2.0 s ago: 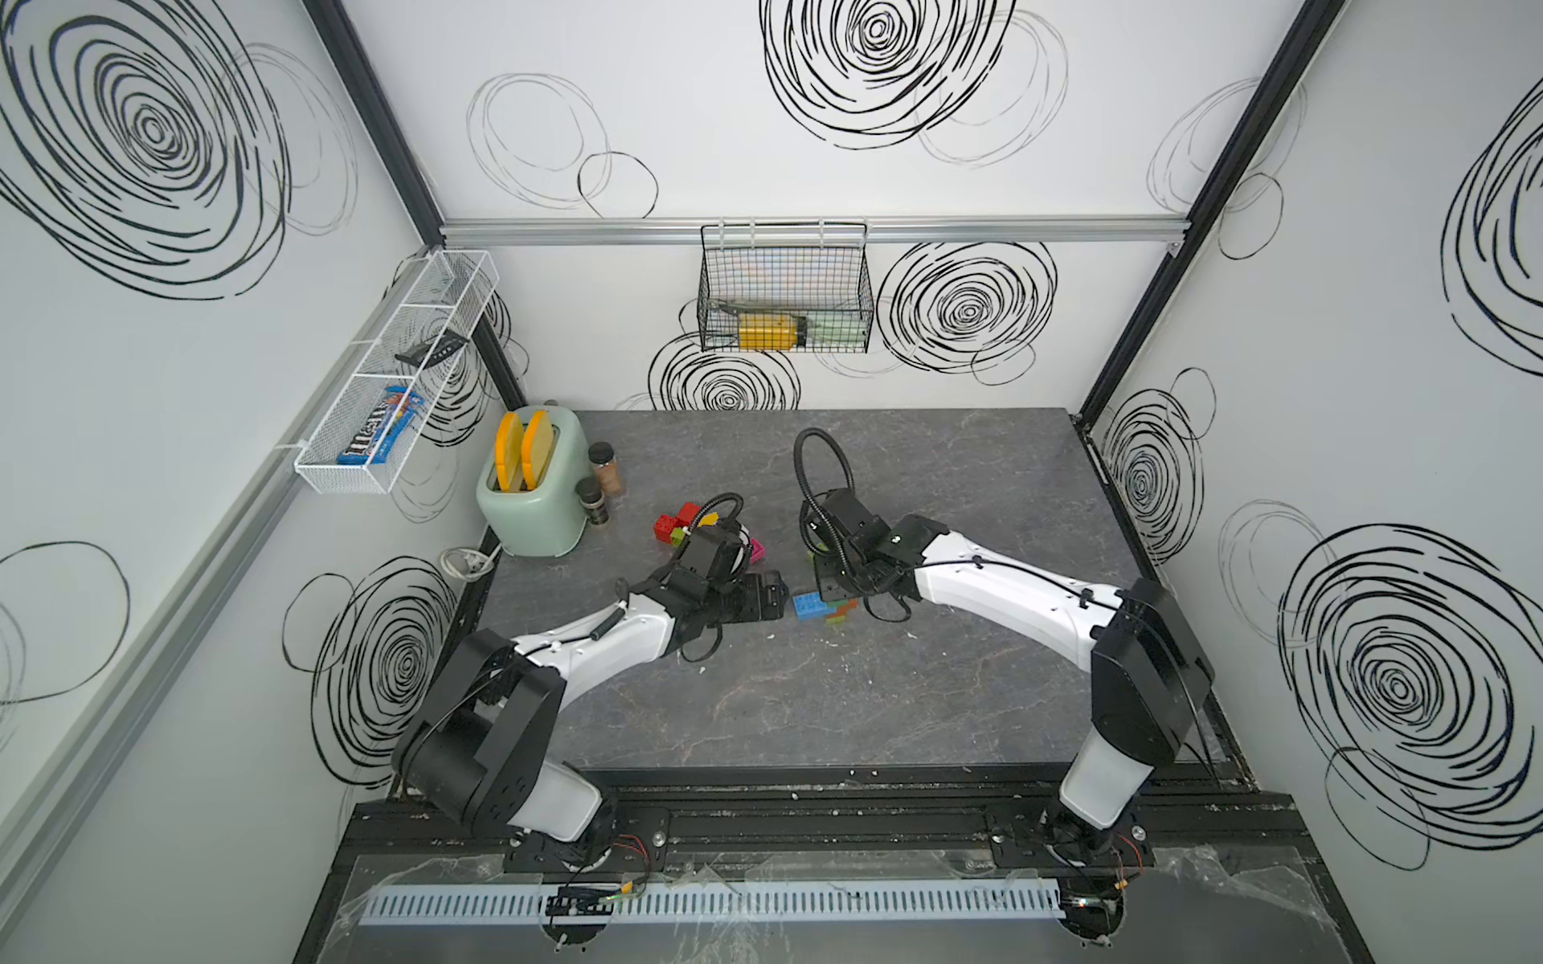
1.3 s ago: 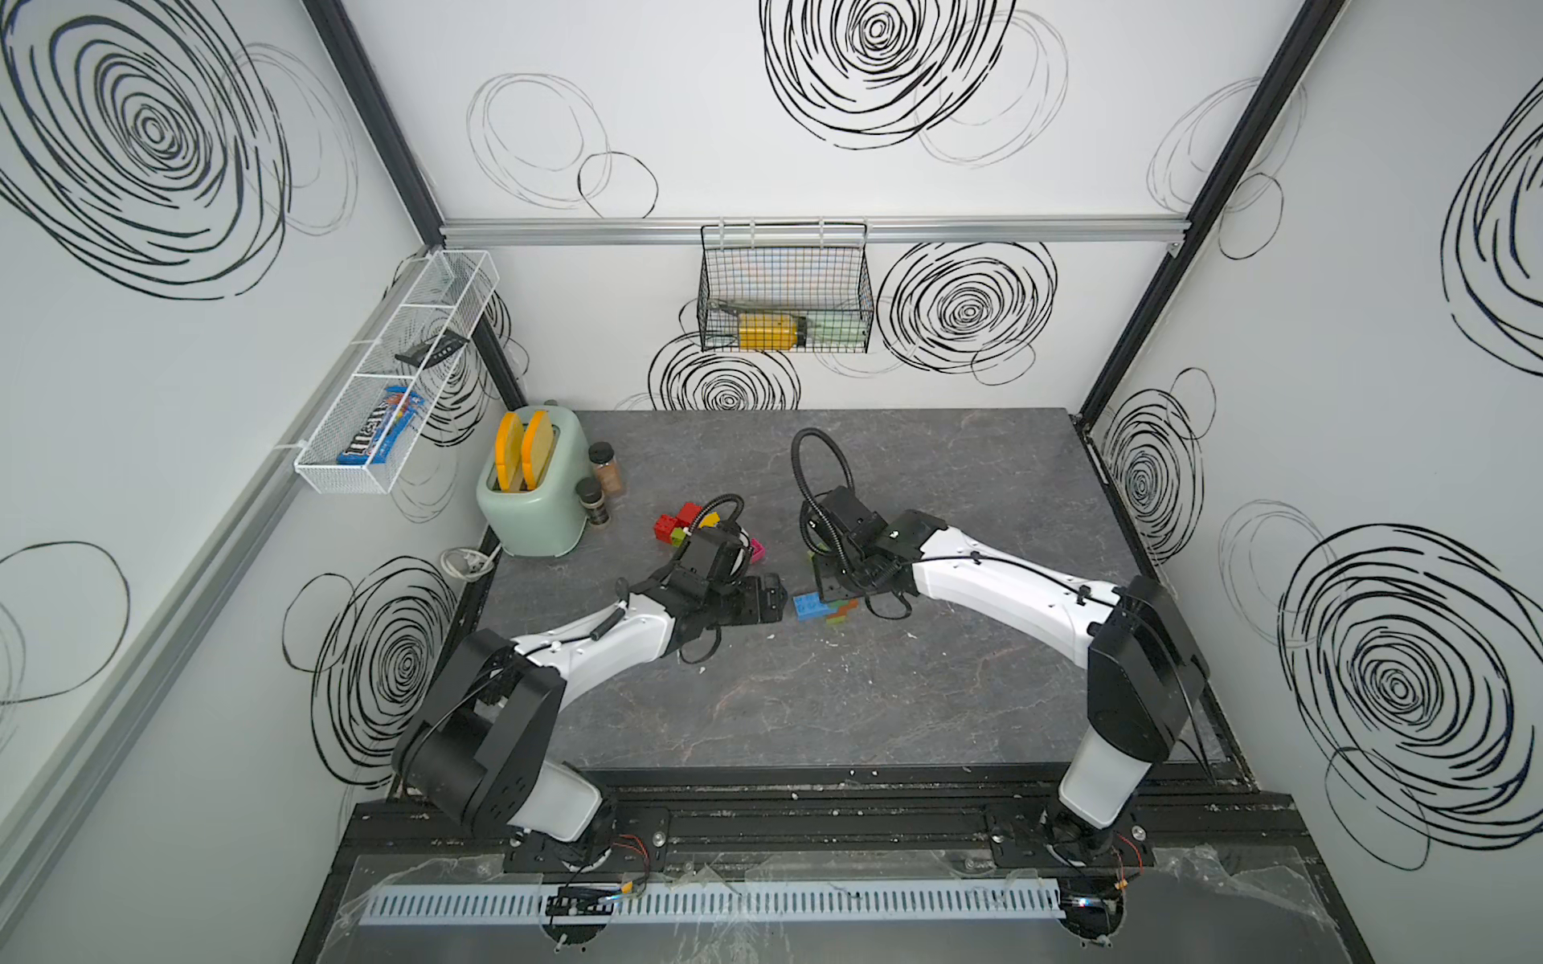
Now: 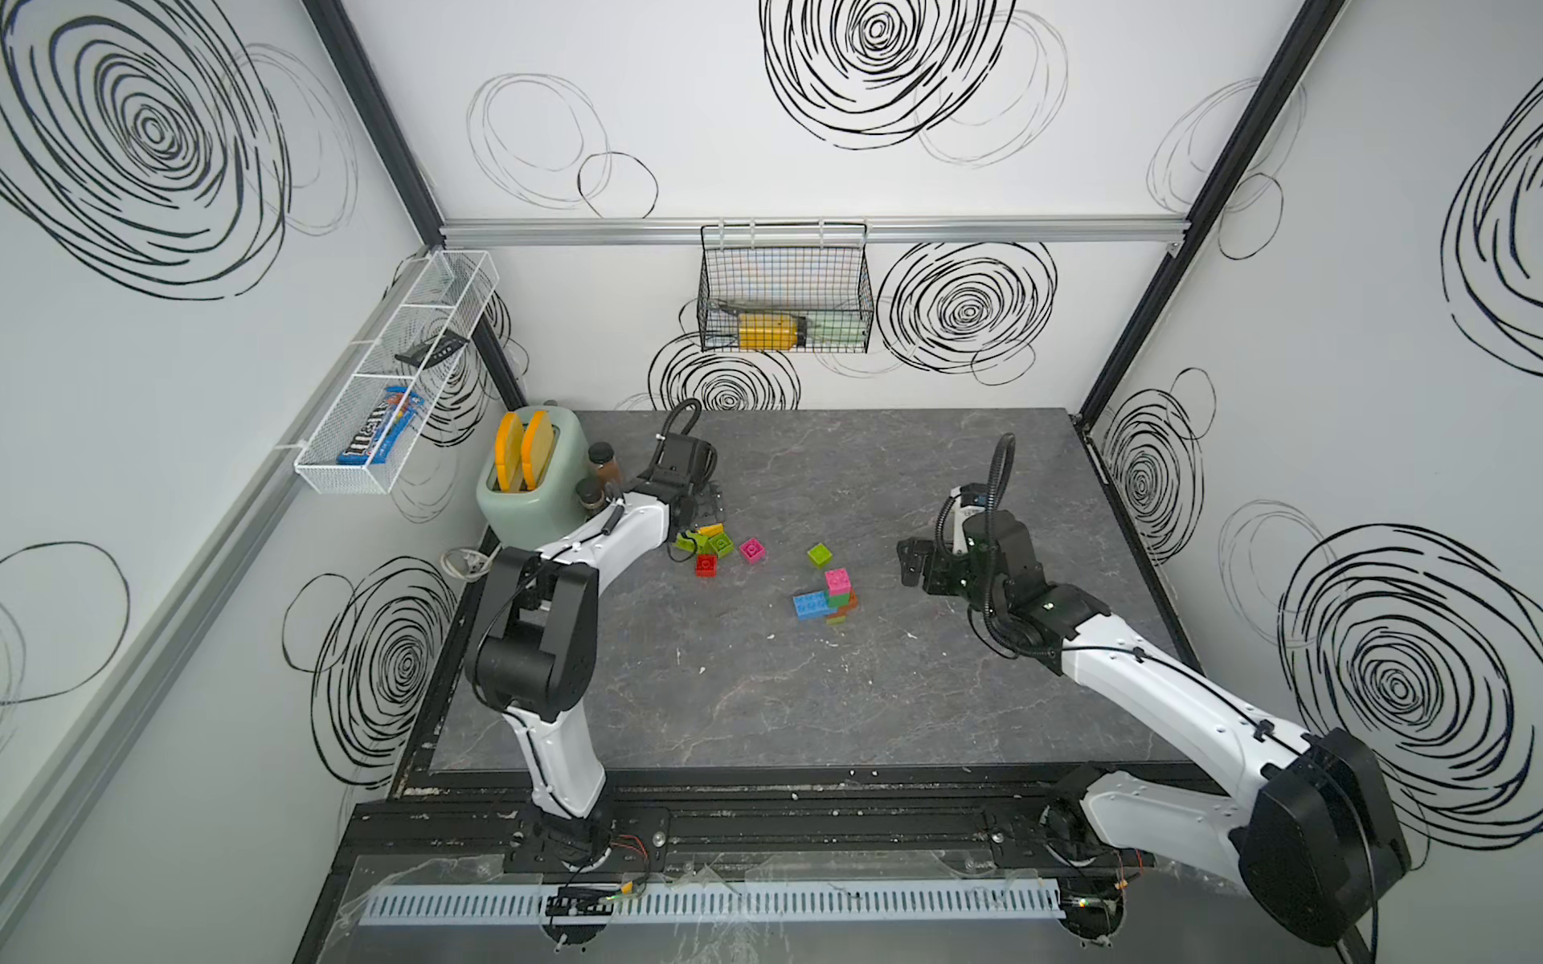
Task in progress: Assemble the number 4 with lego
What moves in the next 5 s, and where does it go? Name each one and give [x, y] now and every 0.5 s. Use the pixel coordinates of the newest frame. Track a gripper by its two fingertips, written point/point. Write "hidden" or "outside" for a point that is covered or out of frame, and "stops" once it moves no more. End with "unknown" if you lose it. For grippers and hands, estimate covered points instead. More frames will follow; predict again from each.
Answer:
left gripper: [699, 525]/[721, 516] [670, 533]/[697, 525] [672, 533]/[699, 525] [671, 548]/[691, 533] [675, 563]/[692, 542] [668, 561]/[685, 542] [666, 559]/[683, 542] [674, 559]/[690, 543] [701, 568]/[715, 556] [726, 580]/[736, 565] [763, 600]/[762, 583]
right gripper: [904, 583]/[899, 547] [904, 583]/[899, 547] [902, 581]/[897, 545] [902, 581]/[895, 545] [899, 583]/[890, 547] [899, 583]/[890, 547] [899, 583]/[889, 547] [886, 594]/[873, 558] [842, 636]/[819, 598] [846, 624]/[827, 591] [844, 623]/[826, 592]

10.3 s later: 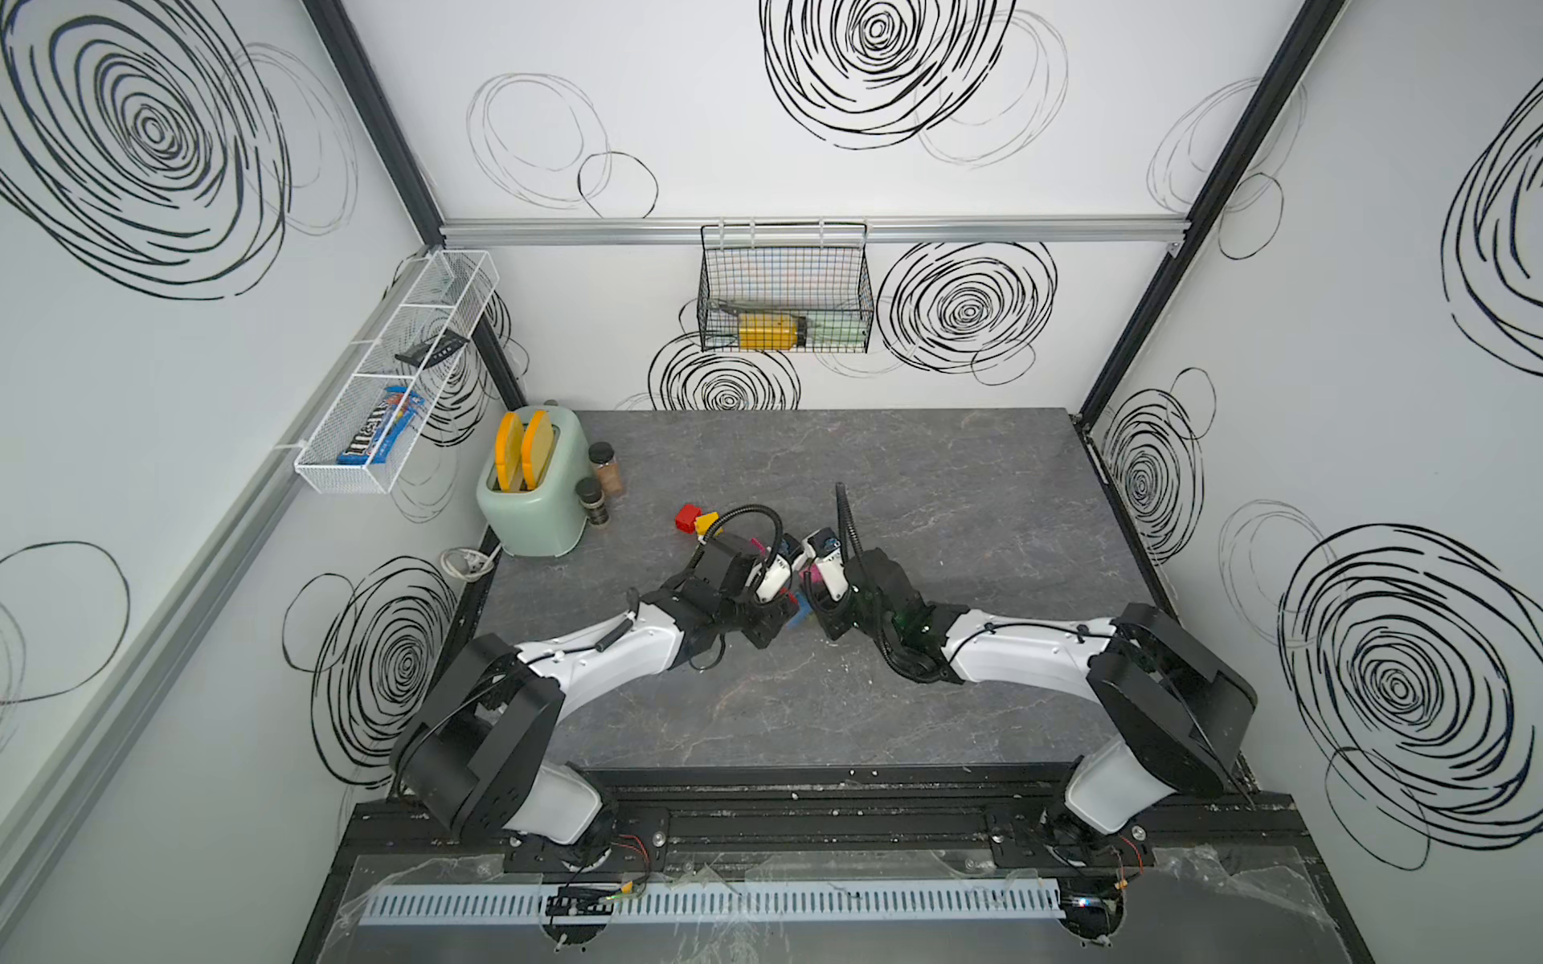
left gripper: [798, 600]/[786, 581] [803, 595]/[791, 576] [803, 593]/[791, 574] [803, 593]/[791, 574] [803, 593]/[791, 574] [803, 593]/[791, 574] [803, 595]/[791, 576] [794, 600]/[784, 581] [786, 613]/[777, 594] [778, 630]/[770, 611] [792, 642]/[782, 623]

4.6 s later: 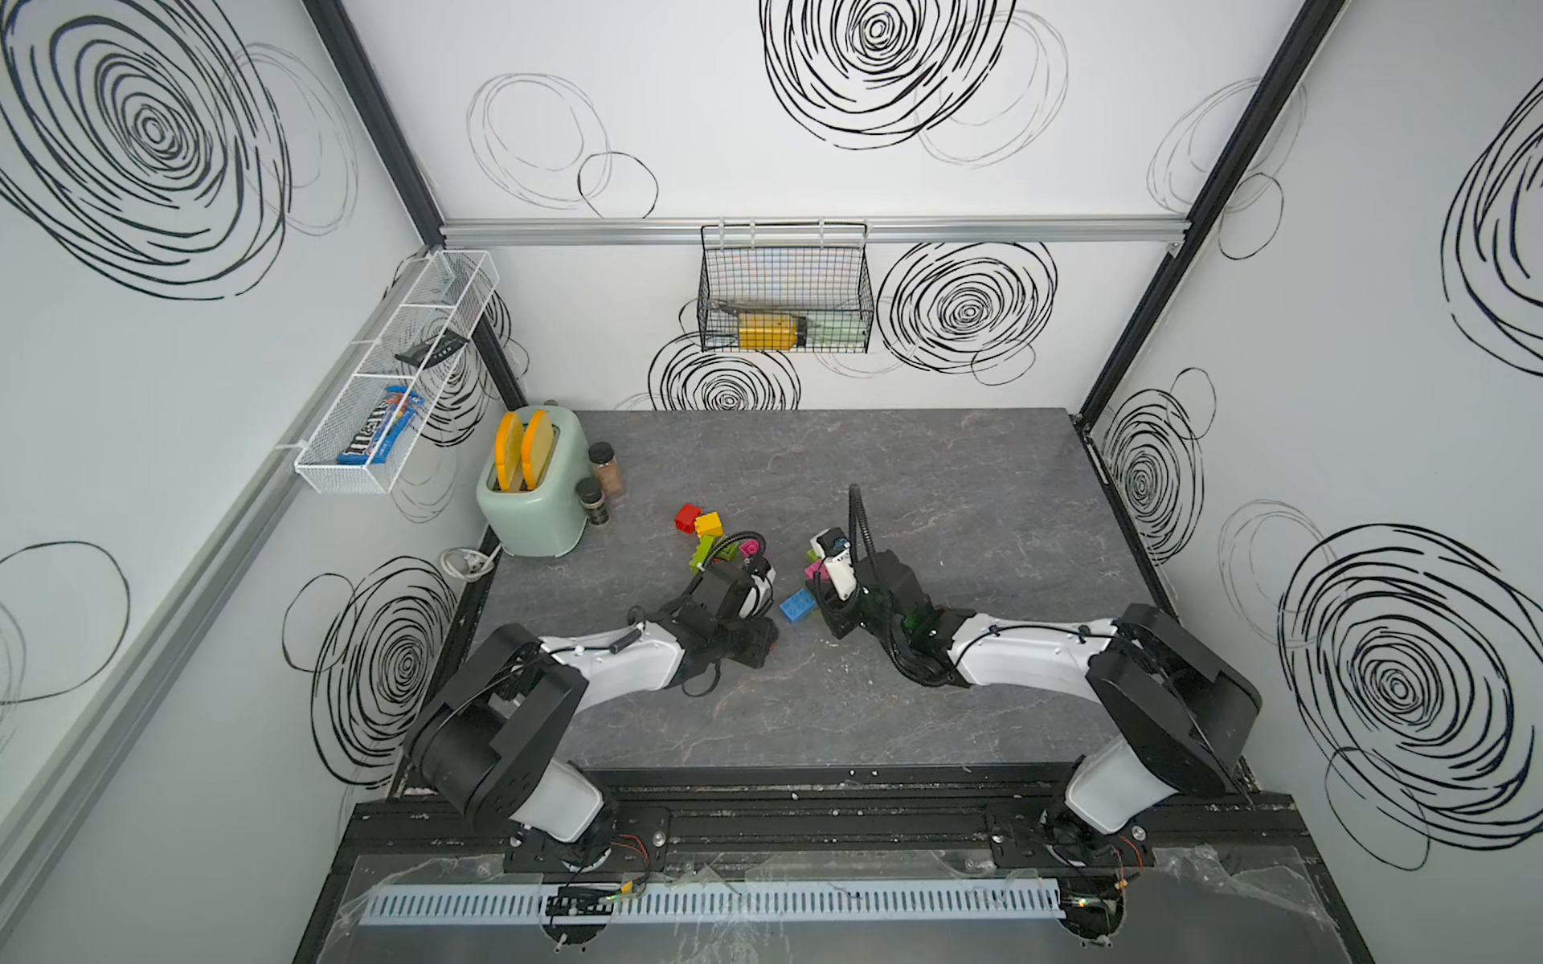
multicolored lego assembly: [813, 595] [837, 598] stops
red lego brick: hidden hidden [781, 635] [784, 636] [785, 634] [794, 619] [807, 600] [818, 596] stops
left gripper: [776, 634]/[769, 615] [790, 643]/[780, 624] [787, 647]/[775, 627] [788, 648]/[776, 627] [790, 646]/[777, 624] [799, 631]/[786, 610] [812, 612]/[800, 593] [823, 608]/[811, 589] stops
right gripper: [827, 615]/[810, 586] [851, 618]/[834, 591] stops

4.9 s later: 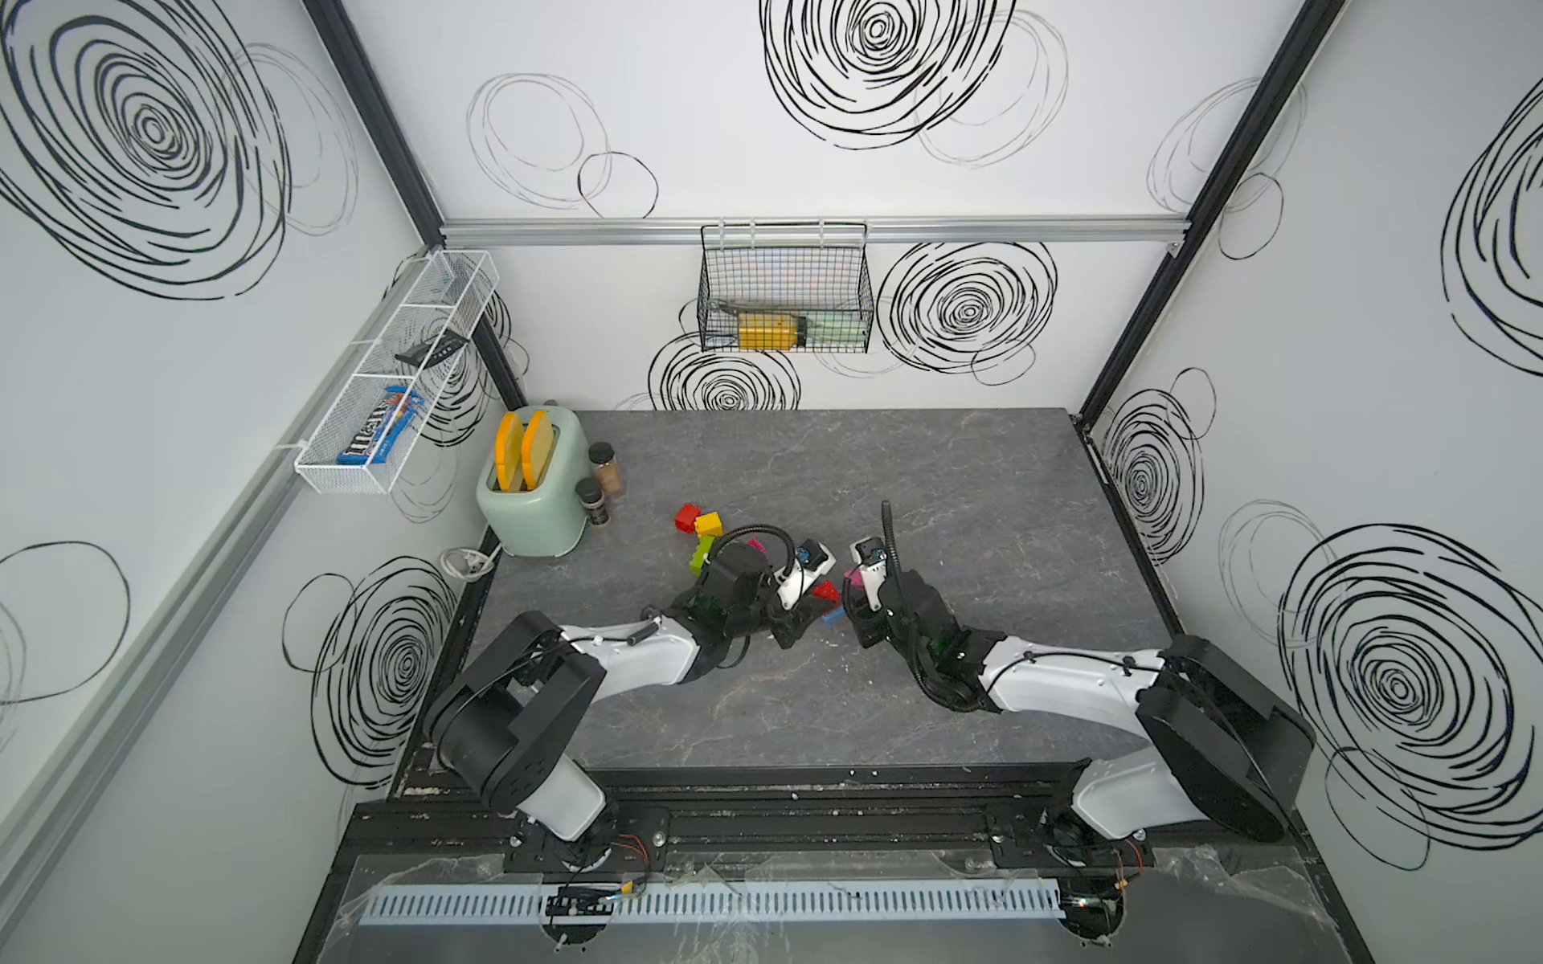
left gripper: [832, 605]/[820, 586] [833, 606]/[822, 587] [834, 607]/[824, 588] [831, 612]/[820, 593] [832, 612]/[820, 593] [836, 610]/[824, 591] [834, 612]/[822, 593] [813, 616]/[815, 588] [792, 620]/[806, 586] [815, 633]/[791, 618] [817, 622]/[793, 600]

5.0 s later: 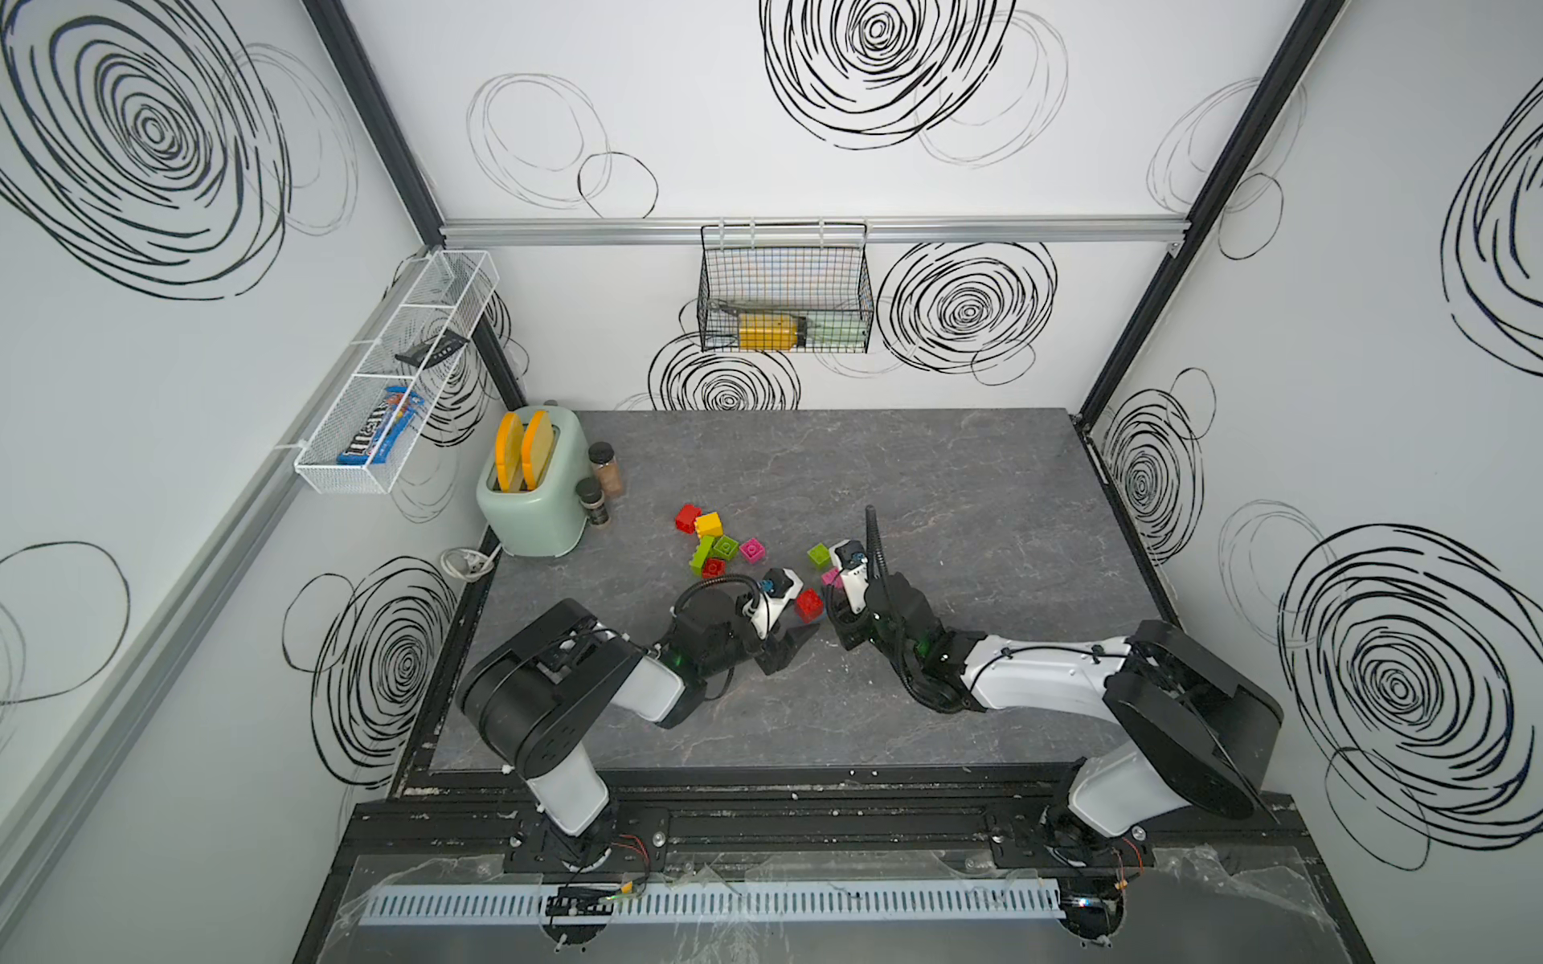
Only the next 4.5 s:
multicolored lego assembly: [829, 598] [829, 598] [829, 598] [831, 593] [835, 585] [870, 552] [902, 518] [916, 499] [911, 496] [902, 506]
red lego brick: [808, 605] [808, 604] [808, 603] [810, 598] [813, 591] [846, 559] [880, 516] [897, 494] [887, 492] [878, 501]
left gripper: [817, 622]/[793, 600] [815, 620]/[795, 598] [813, 618]/[797, 596] [815, 613]/[800, 591] [820, 606]/[804, 584] [853, 574]/[837, 552] [887, 530]/[873, 509] [904, 506]/[890, 484] [890, 504]/[878, 482] [878, 516]/[868, 492]
right gripper: [841, 619]/[825, 593] [841, 619]/[825, 592] [841, 619]/[825, 591] [853, 626]/[835, 593] [873, 636]/[853, 596] [950, 583]/[948, 545] [981, 586]/[981, 554] [974, 581]/[969, 549] stops

